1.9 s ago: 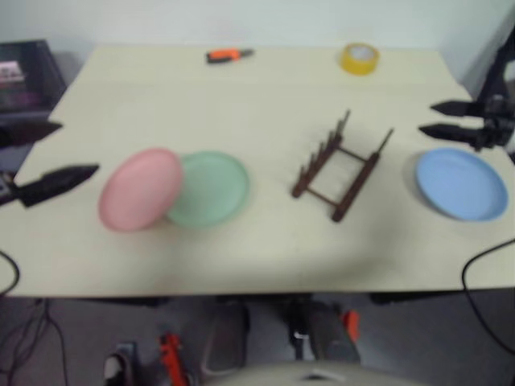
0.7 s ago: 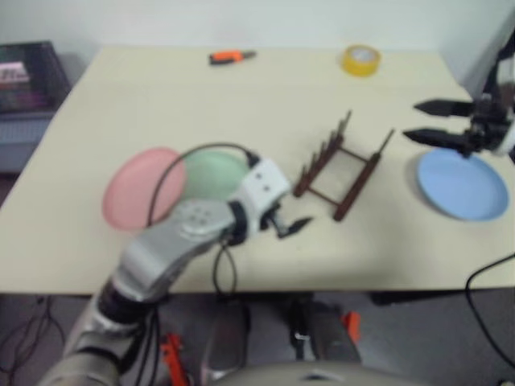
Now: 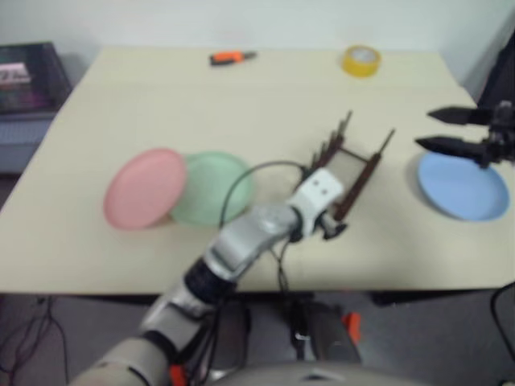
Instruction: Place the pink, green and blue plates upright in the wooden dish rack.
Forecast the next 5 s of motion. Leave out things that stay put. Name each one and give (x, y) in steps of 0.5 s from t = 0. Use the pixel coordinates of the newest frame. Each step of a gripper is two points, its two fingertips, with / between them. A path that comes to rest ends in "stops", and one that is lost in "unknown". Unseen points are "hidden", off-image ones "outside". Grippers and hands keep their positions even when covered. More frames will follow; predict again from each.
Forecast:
wooden dish rack: (340, 170) (347, 169) (354, 165) (336, 161) (343, 170) (357, 180) (357, 183) (355, 183) (349, 181) (336, 168) (335, 149)
blue plate: (463, 184) (466, 186) (466, 185) (467, 186) (468, 186) (469, 186) (467, 185) (464, 184) (455, 182) (444, 178) (453, 179)
left gripper: (323, 196)/(347, 225) (339, 201)/(360, 225) (338, 203)/(349, 213) (304, 194)/(309, 201) (302, 198)/(306, 206) (311, 206)/(315, 215) (302, 199)/(304, 215) (295, 220)/(296, 232) (317, 221)/(319, 229) (317, 200)/(320, 205) (320, 176)/(323, 180)
right gripper: (426, 113)/(414, 141) (433, 113)/(419, 139) (434, 111)/(419, 137) (434, 109)/(419, 135) (437, 113)/(420, 140) (440, 119)/(423, 145) (441, 158)/(427, 177) (430, 207)/(425, 214) (395, 208)/(392, 213) (372, 193)/(370, 197) (364, 173)/(362, 177)

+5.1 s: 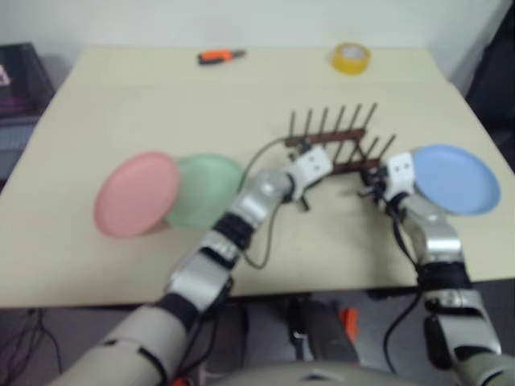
pink plate: (137, 195) (137, 194) (133, 194) (135, 192) (140, 190) (140, 190) (154, 183) (146, 161) (168, 115) (223, 107) (231, 105)
blue plate: (455, 179) (455, 179) (446, 175) (451, 178) (455, 181) (456, 181) (456, 182) (456, 182) (454, 181) stops
left gripper: (321, 171)/(324, 176) (319, 170)/(323, 175) (283, 138)/(295, 165) (118, 124)/(158, 142) (72, 153)/(113, 156) (95, 194)/(127, 186) (125, 207)/(131, 200) (96, 171)/(100, 164) (113, 110)/(117, 104) (172, 82)/(178, 77) (179, 71)/(185, 66)
right gripper: (363, 169)/(360, 173) (359, 171)/(356, 175) (378, 153)/(369, 175) (323, 121)/(312, 158) (297, 123)/(288, 163) (291, 129)/(284, 168) (289, 131)/(282, 170) (278, 128)/(272, 173) (243, 129)/(241, 180) (221, 140)/(221, 176) (234, 142)/(233, 151)

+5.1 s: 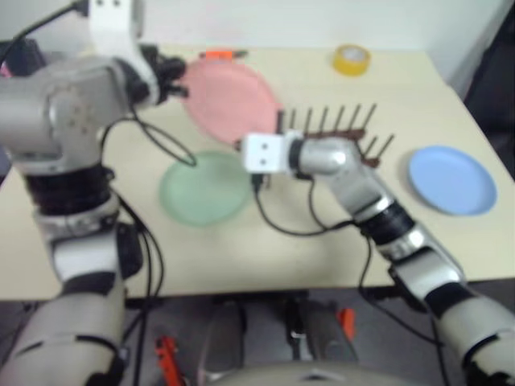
pink plate: (232, 105) (250, 70) (334, 15) (397, 44) (393, 76) (393, 89) (387, 107) (382, 108) (381, 110) (392, 112) (386, 111)
green plate: (206, 188) (204, 189) (205, 188) (203, 189) (203, 190) (203, 190) (202, 190) (200, 190) (199, 189) (212, 185) (224, 166)
left gripper: (180, 69)/(186, 64) (131, 33)/(183, 54) (166, 67)/(200, 106) (227, 121)/(250, 160) (234, 127)/(257, 164) (235, 130)/(258, 166) (228, 127)/(251, 163) (166, 119)/(197, 144) (115, 141)/(151, 151) (168, 187)/(185, 179) (184, 159)/(189, 153)
right gripper: (236, 142)/(235, 147) (251, 104)/(248, 109) (336, 19)/(331, 24) (412, 28)/(407, 32) (410, 62)/(405, 65) (410, 70)/(405, 74) (412, 68)/(405, 75) (403, 67)/(394, 92) (336, 124)/(327, 166) (287, 150)/(279, 188) (268, 158)/(263, 197)

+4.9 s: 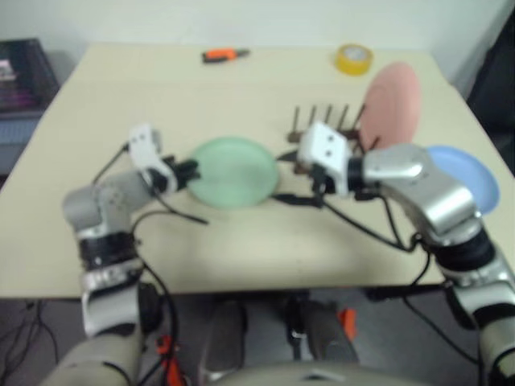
pink plate: (389, 112) (385, 110) (386, 111) (387, 111) (377, 109) (391, 112) (386, 110) (387, 110) (390, 111) (398, 111) (399, 111)
green plate: (233, 172) (223, 148) (227, 131) (231, 113) (221, 108) (304, 24) (354, 61) (360, 76) (357, 87) (361, 102) (359, 107)
blue plate: (455, 181) (450, 179) (451, 179) (452, 179) (443, 175) (456, 181) stops
left gripper: (194, 170)/(198, 163) (184, 135)/(189, 129) (189, 111)/(195, 105) (195, 87)/(200, 81) (125, 0)/(171, 0) (149, 62)/(178, 94) (196, 97)/(219, 131) (207, 107)/(229, 140) (207, 110)/(229, 143) (207, 110)/(229, 144) (212, 116)/(233, 149)
right gripper: (275, 158)/(270, 196) (257, 158)/(254, 187) (249, 157)/(246, 175) (241, 156)/(239, 162) (233, 148)/(231, 153) (306, 41)/(299, 45) (359, 72)/(354, 75) (366, 88)/(361, 91) (365, 98)/(360, 101) (367, 101)/(362, 105) (406, 66)/(382, 86)

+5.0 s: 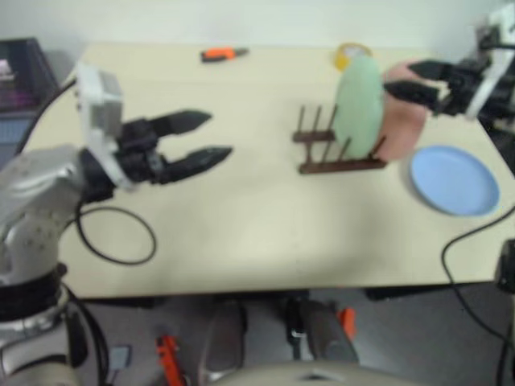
blue plate: (455, 180) (454, 179) (455, 179) (457, 180) (459, 169) (437, 104) (415, 39) (372, 10) (341, 55) (333, 75) (332, 92)
left gripper: (212, 116)/(233, 149) (279, 155)/(291, 190) (310, 160)/(320, 195) (313, 161)/(324, 195) (309, 158)/(320, 192) (285, 149)/(299, 182) (261, 140)/(278, 172) (245, 139)/(264, 170) (242, 145)/(262, 175) stops
right gripper: (406, 66)/(382, 86) (454, 150)/(426, 171) (450, 188)/(424, 204) (440, 192)/(430, 203) (443, 193)/(439, 197) outside outside (397, 7)/(392, 7) (355, 39)/(349, 42) (344, 64)/(340, 66) (344, 75)/(339, 78)

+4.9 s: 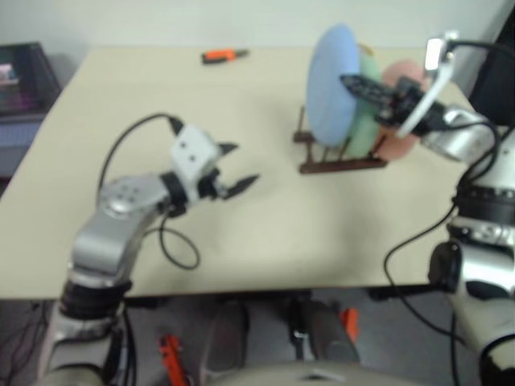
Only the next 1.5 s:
blue plate: (333, 85) (326, 120) (325, 114) (320, 113)
left gripper: (239, 146)/(260, 175) (238, 146)/(259, 177) (238, 147)/(258, 177) (142, 104)/(171, 141)
right gripper: (344, 76)/(340, 78) (344, 74)/(336, 77) (358, 56)/(341, 64) (466, 97)/(449, 117)

